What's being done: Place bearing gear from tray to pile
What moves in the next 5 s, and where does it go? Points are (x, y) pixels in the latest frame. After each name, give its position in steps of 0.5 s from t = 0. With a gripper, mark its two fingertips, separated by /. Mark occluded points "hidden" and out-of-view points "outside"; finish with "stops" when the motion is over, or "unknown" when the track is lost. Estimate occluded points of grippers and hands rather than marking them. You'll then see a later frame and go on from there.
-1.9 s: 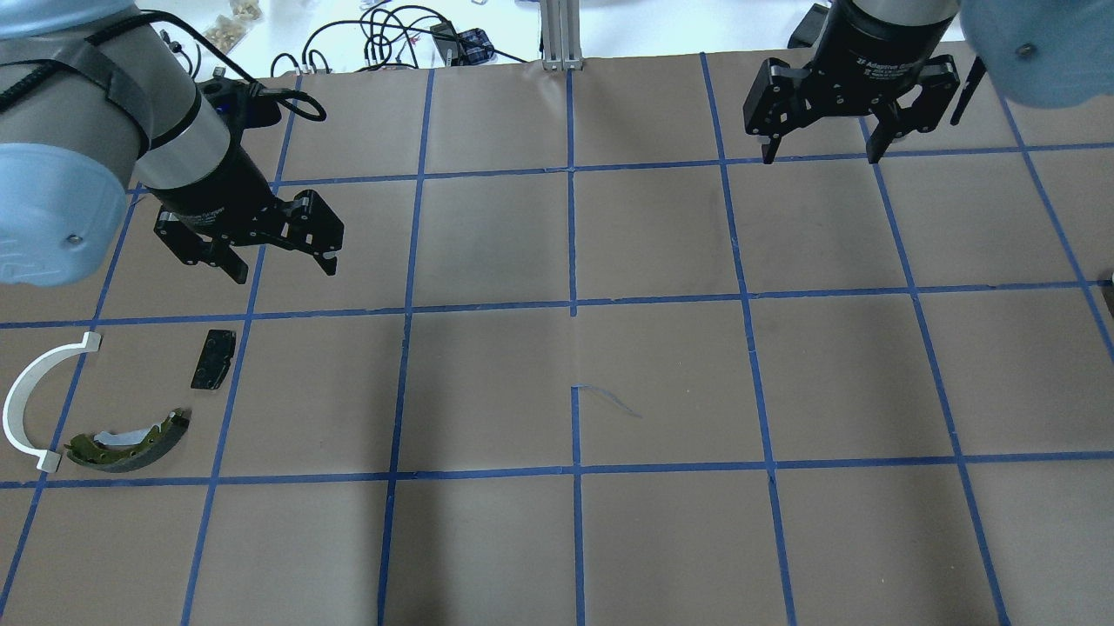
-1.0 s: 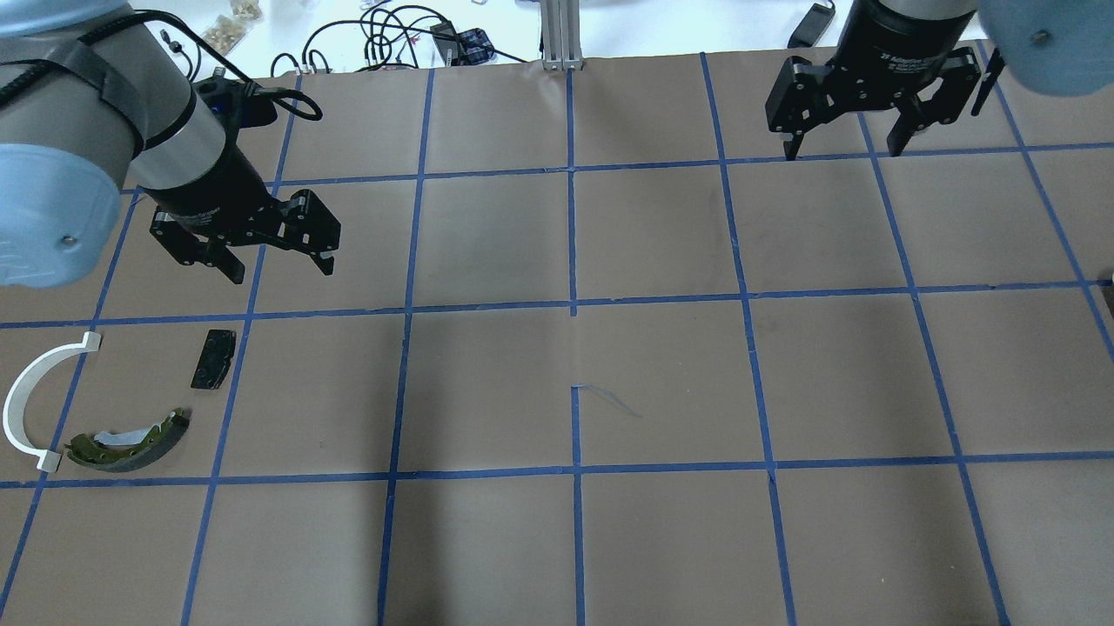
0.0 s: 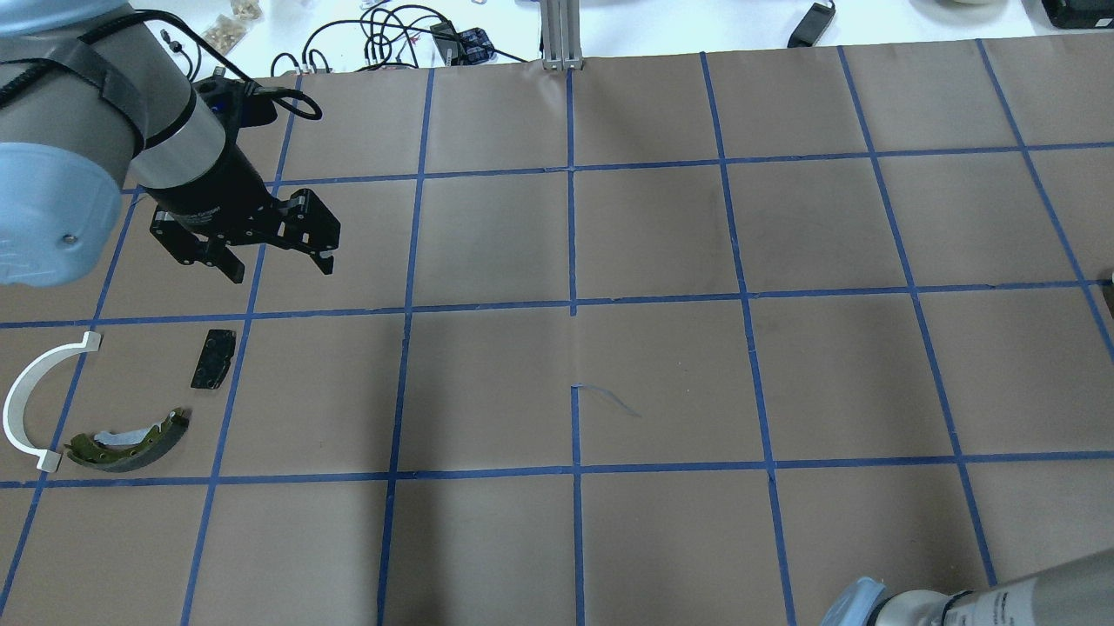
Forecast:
small black bearing gear: hidden hidden hidden hidden hidden hidden hidden hidden (936, 197) (663, 240) (575, 290)
robot's right gripper: outside outside outside outside outside outside outside outside (958, 193)/(967, 190) (658, 239)/(667, 238) (553, 314)/(562, 315)

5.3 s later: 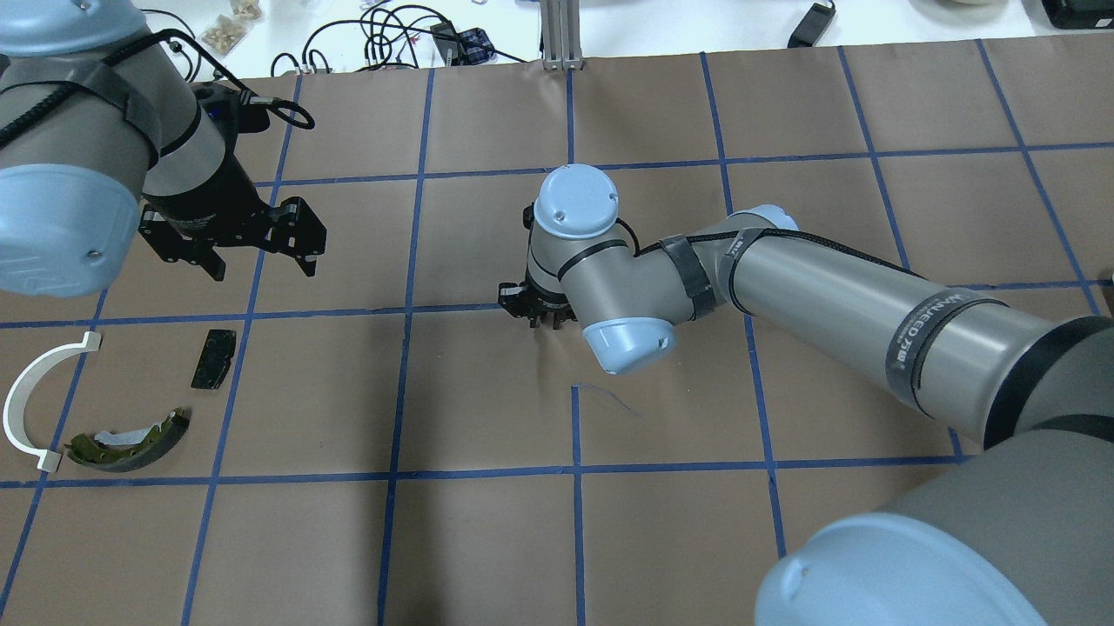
small black bearing gear: (547, 317) (547, 301) (547, 301) (547, 301) (547, 301) (547, 301) (547, 301) (543, 294) (508, 283) (374, 271) (240, 260)
robot's left gripper: (235, 272)/(316, 268) (243, 275)/(322, 270) (314, 268)/(387, 260) (442, 270)/(508, 275) (504, 284)/(564, 294) (518, 284)/(573, 294) (533, 294)/(570, 300) (546, 299)/(559, 302) (527, 270)/(536, 273) (374, 216)/(383, 218) (236, 240)/(245, 241)
robot's right gripper: (546, 323)/(566, 325) (607, 253)/(669, 255) (859, 203)/(930, 200) outside outside outside outside outside outside outside outside

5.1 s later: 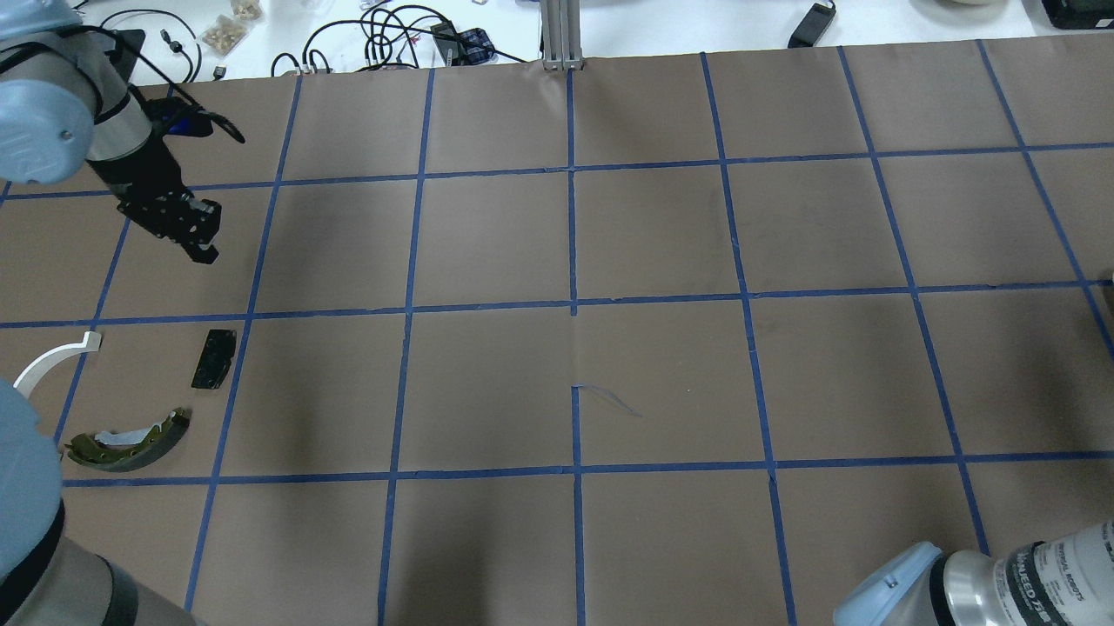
small black bearing gear: (205, 257) (188, 289) (171, 322) (165, 327) (162, 328) (160, 330) (165, 334) (166, 349) (169, 362) stops
small black bearing gear: hidden hidden (1091, 271) (916, 234) (708, 248) (595, 270) (578, 272) (570, 287) stops
robot's left gripper: (213, 259)/(221, 260) (170, 310)/(178, 311) (177, 326)/(185, 327) (175, 324)/(183, 325) (171, 325)/(179, 326) (170, 326)/(178, 328) (173, 331)/(182, 332) (175, 342)/(183, 343) (180, 361)/(188, 362) (181, 363)/(190, 364) (162, 355)/(198, 358)
robot's right gripper: outside outside outside (931, 225)/(948, 222) (704, 241)/(721, 242) (600, 267)/(616, 269) (576, 271)/(591, 274) (566, 273)/(587, 277) (544, 256)/(593, 262) (611, 165)/(680, 168) (708, 128)/(792, 130)

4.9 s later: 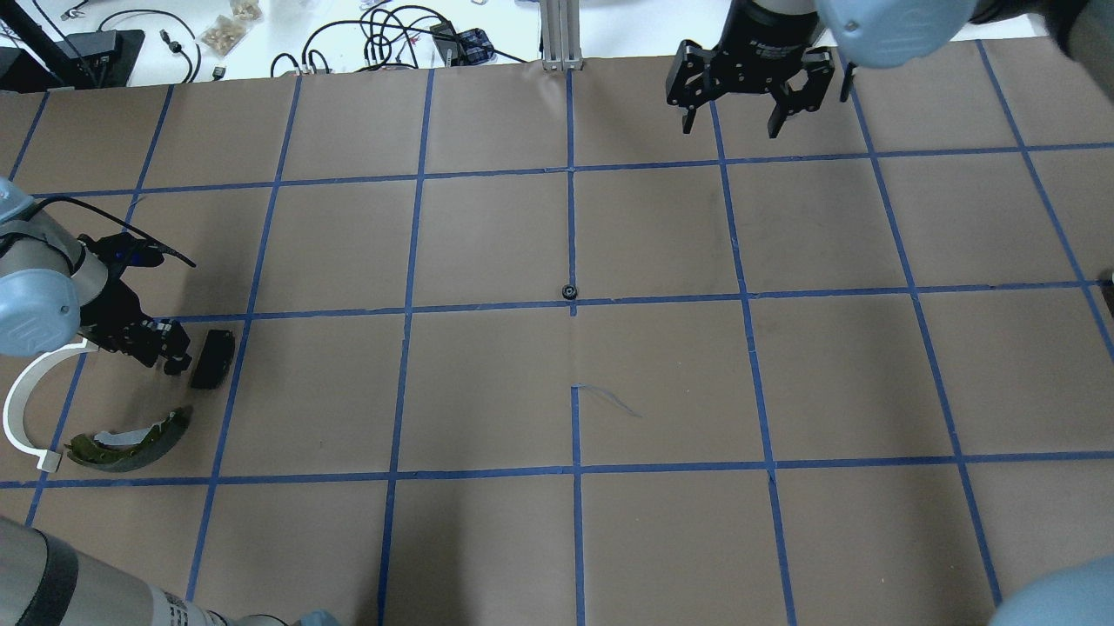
small black bearing gear: (569, 292) (569, 292) (569, 292) (569, 292) (569, 292) (569, 292) (569, 292) (556, 286) (517, 269) (478, 252) (362, 255)
robot's left gripper: (171, 360)/(196, 362) (147, 323)/(195, 323) (206, 248)/(266, 245) (348, 220)/(409, 220) (471, 234)/(530, 238) (527, 263)/(582, 270) (552, 284)/(596, 291) (566, 293)/(585, 297) (568, 293)/(583, 296) (527, 269)/(542, 273) (357, 226)/(372, 228)
robot's right gripper: (692, 130)/(772, 133) (720, 125)/(807, 126) (724, 120)/(811, 118) (729, 117)/(818, 113) (759, 138)/(854, 130) (762, 168)/(857, 160) (754, 172)/(848, 166) (744, 170)/(837, 167) stops

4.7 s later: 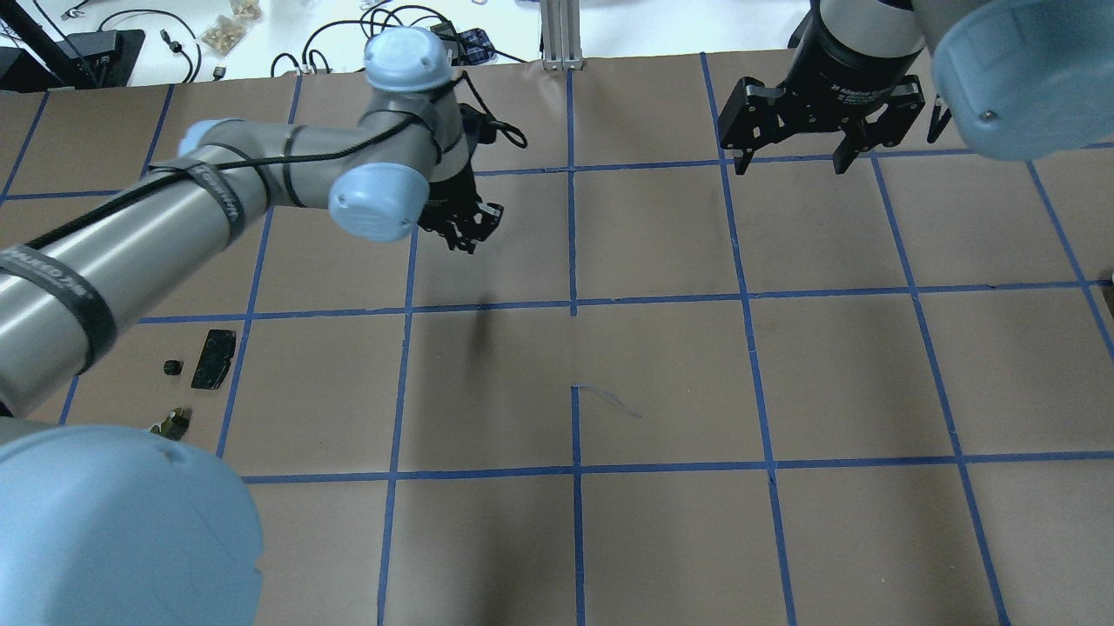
small black bearing gear: (461, 245) (289, 263) (124, 283) (125, 333) (140, 349) (150, 362) stops
robot's left gripper: (465, 247)/(480, 250) (270, 229)/(284, 231) (131, 284)/(145, 285) (130, 332)/(143, 333) (146, 348)/(158, 349) (154, 361)/(166, 362) (157, 362)/(169, 363) (159, 359)/(172, 360) (139, 350)/(180, 353) (133, 292)/(187, 291) (142, 213)/(211, 208)

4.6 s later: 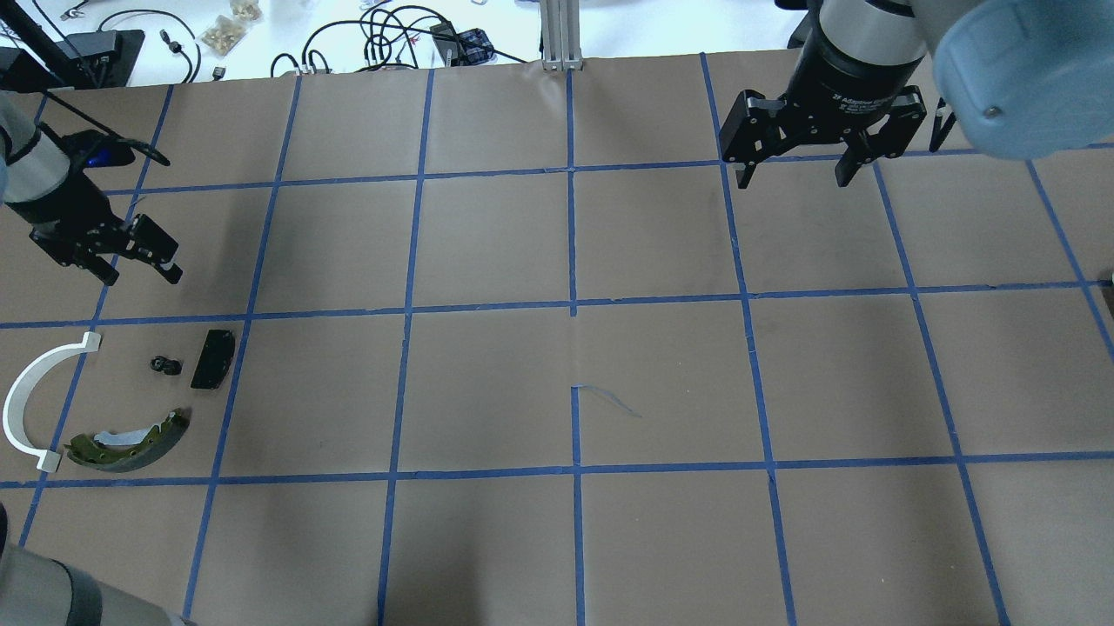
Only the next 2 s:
robot's left gripper: (131, 280)/(188, 278) (156, 202)/(226, 199) (233, 182)/(314, 179) (266, 223)/(349, 218) (266, 257)/(348, 252)

